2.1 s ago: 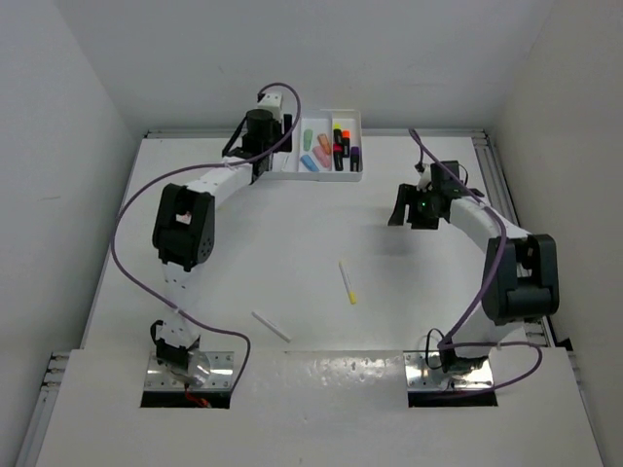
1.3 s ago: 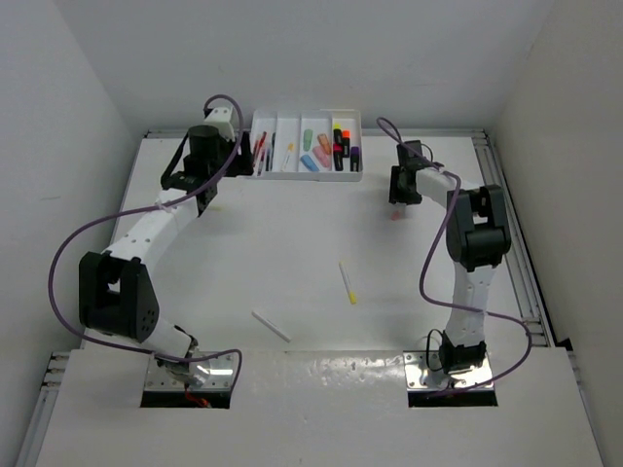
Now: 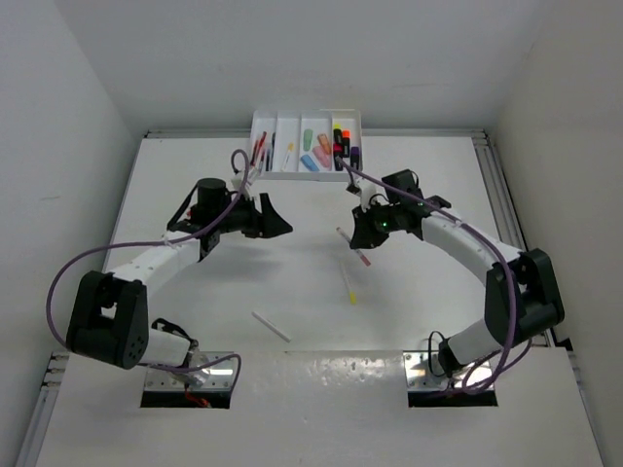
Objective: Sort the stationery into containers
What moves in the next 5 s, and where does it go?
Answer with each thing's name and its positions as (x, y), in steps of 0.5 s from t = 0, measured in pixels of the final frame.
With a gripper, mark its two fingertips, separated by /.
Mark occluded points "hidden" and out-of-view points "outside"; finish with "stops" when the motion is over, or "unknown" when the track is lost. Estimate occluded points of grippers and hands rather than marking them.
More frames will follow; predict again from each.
white marker with pink cap: (353, 246) (338, 259) (334, 263) (335, 261) (334, 262) (307, 206) hidden hidden (281, 151) stops
left gripper: (293, 230)/(280, 220) (317, 248)/(307, 238) (322, 246)/(315, 240) (322, 246)/(317, 241) (320, 246)/(319, 243) (299, 197)/(298, 195) (281, 142)/(277, 141) (286, 131)/(281, 130) (290, 118)/(271, 118) (256, 140)/(240, 138) (257, 205)/(242, 197)
right gripper: (350, 247)/(354, 248) (334, 260)/(338, 261) (330, 264)/(334, 265) (329, 261)/(333, 262) (329, 262)/(333, 263) (356, 235)/(375, 240) (370, 243)/(392, 247) (367, 253)/(389, 253) (355, 280)/(376, 274) (348, 289)/(364, 282) (337, 285)/(348, 280)

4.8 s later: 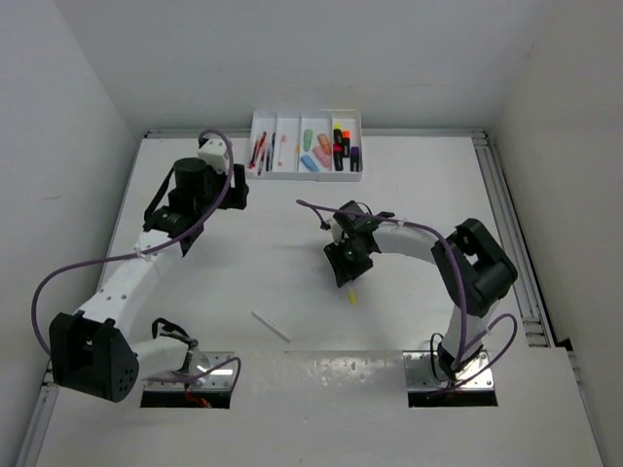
white marker with yellow cap: (348, 282) (342, 279) (333, 281) (326, 285) (326, 286) (325, 282) (302, 219) (277, 152) hidden (291, 139) (291, 139)
left gripper: (247, 188)/(232, 182) (272, 231)/(259, 221) (292, 262)/(285, 248) (305, 275)/(302, 261) (308, 275)/(306, 264) (309, 273)/(308, 267) (296, 216)/(294, 212) (279, 139)/(276, 137) (284, 118)/(274, 118) (270, 108)/(253, 99) (203, 133)/(192, 114)
right gripper: (339, 287)/(351, 280) (335, 282)/(342, 280) (328, 282)/(332, 283) (321, 285)/(325, 286) (320, 286)/(324, 287) (319, 287)/(334, 283) (341, 254)/(366, 249) (366, 223)/(390, 223) (367, 239)/(391, 237) (353, 266)/(376, 262) (314, 308)/(333, 301)

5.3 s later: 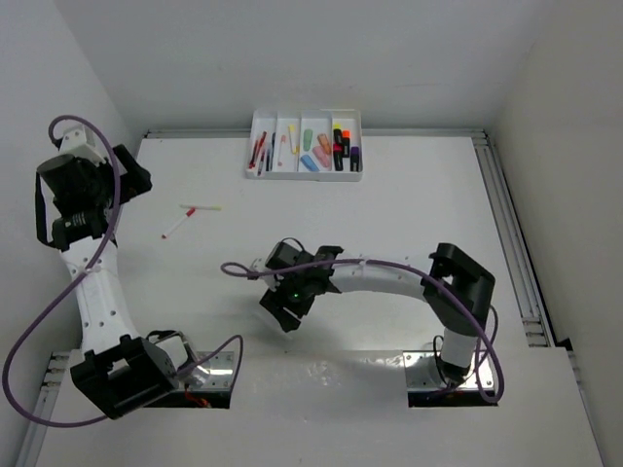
plain white marker: (272, 326) (274, 323) (277, 320) (288, 305) (301, 286) (298, 286) (303, 288) (305, 297) (301, 300) (297, 300) (296, 302)
left gripper: (152, 186)/(149, 173) (154, 195)/(154, 183) (157, 205)/(158, 194) (173, 212)/(176, 204) (201, 215)/(203, 211) (220, 222)/(221, 218) (244, 248)/(244, 233) (263, 280)/(266, 254) (271, 293)/(276, 270) (274, 296)/(278, 279) (275, 296)/(278, 282)
right gripper: (285, 332)/(299, 324) (281, 327)/(291, 321) (276, 321)/(283, 318) (284, 305)/(288, 305) (296, 286)/(300, 287) (294, 285)/(298, 286) (299, 288)/(303, 289) (299, 297)/(303, 298) (296, 300)/(300, 301) (293, 300)/(297, 301) (290, 302)/(294, 303)

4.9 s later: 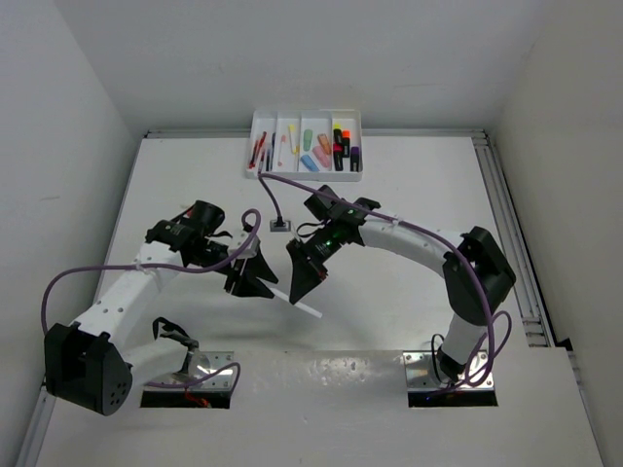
plain white marker: (296, 303) (295, 302) (290, 257) hidden hidden hidden (282, 149) stops
white marker with red cap: (178, 223) (178, 223) hidden hidden hidden (178, 223) (178, 223) (178, 223) (178, 223) (178, 223) (188, 231)
left gripper: (274, 296)/(278, 281) (275, 295)/(277, 286) (275, 260)/(273, 253) (268, 162)/(264, 161) (277, 141)/(273, 140) (288, 124)/(279, 123) (276, 128)/(257, 128) (196, 166)/(178, 169) (178, 225)/(159, 219) (184, 227)/(172, 221) (191, 232)/(186, 230)
right gripper: (290, 303)/(294, 304) (290, 302)/(294, 303) (340, 220)/(360, 216) (366, 220)/(390, 220) (369, 227)/(392, 227) (370, 233)/(393, 232) (367, 238)/(390, 236) (358, 250)/(381, 249) (354, 257)/(377, 255) stops

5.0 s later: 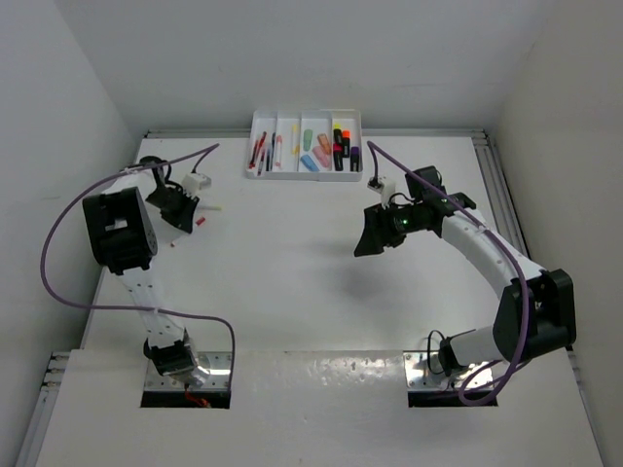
white marker with red cap: (188, 232) (255, 215) (278, 215) (301, 215) (316, 214) (320, 210) (324, 206) (328, 202) (332, 198) (333, 197) (356, 222)
left gripper: (191, 233)/(186, 230) (257, 216)/(254, 212) (282, 215)/(279, 211) (305, 213)/(303, 209) (320, 213)/(318, 209) (320, 216)/(319, 212) (321, 219)/(319, 214) (322, 221)/(320, 217) (322, 224)/(320, 219) (322, 218)/(320, 213) (321, 214)/(320, 210)
right gripper: (354, 256)/(377, 253) (342, 225)/(364, 223) (331, 215)/(349, 215) (320, 205)/(334, 206) (315, 198)/(326, 200) (321, 193)/(329, 196) (326, 189)/(333, 192) (331, 184)/(336, 189) (336, 180)/(339, 185) stops

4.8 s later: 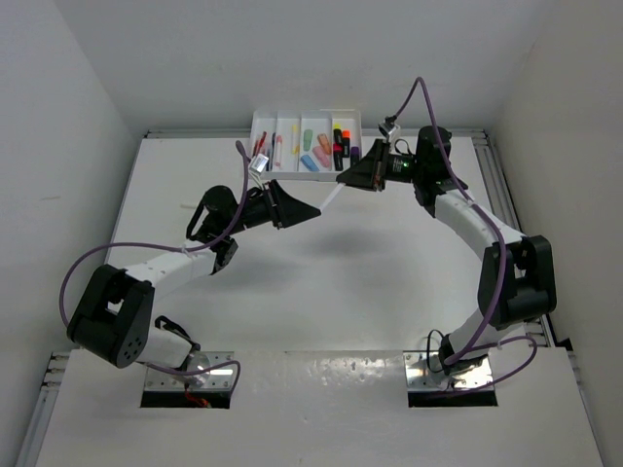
white marker with red cap: (333, 196) (391, 264) (431, 311) hidden hidden hidden hidden hidden hidden (383, 209) (379, 205)
left gripper: (321, 214)/(320, 210) (320, 214)/(319, 210) (314, 206)/(312, 202) (304, 194)/(302, 190) (305, 211)/(304, 207) (308, 208)/(306, 205) (309, 208)/(307, 204) (310, 207)/(308, 203) (311, 214)/(309, 210) (311, 226)/(310, 222) (316, 232)/(315, 228)
right gripper: (336, 178)/(339, 183) (335, 177)/(340, 187) (349, 180)/(359, 191) (426, 208)/(442, 213) (472, 288)/(485, 305) (493, 311)/(506, 323) (503, 318)/(511, 325) (492, 313)/(497, 318) (454, 275)/(458, 279) (405, 219)/(408, 223) (380, 189)/(383, 194)

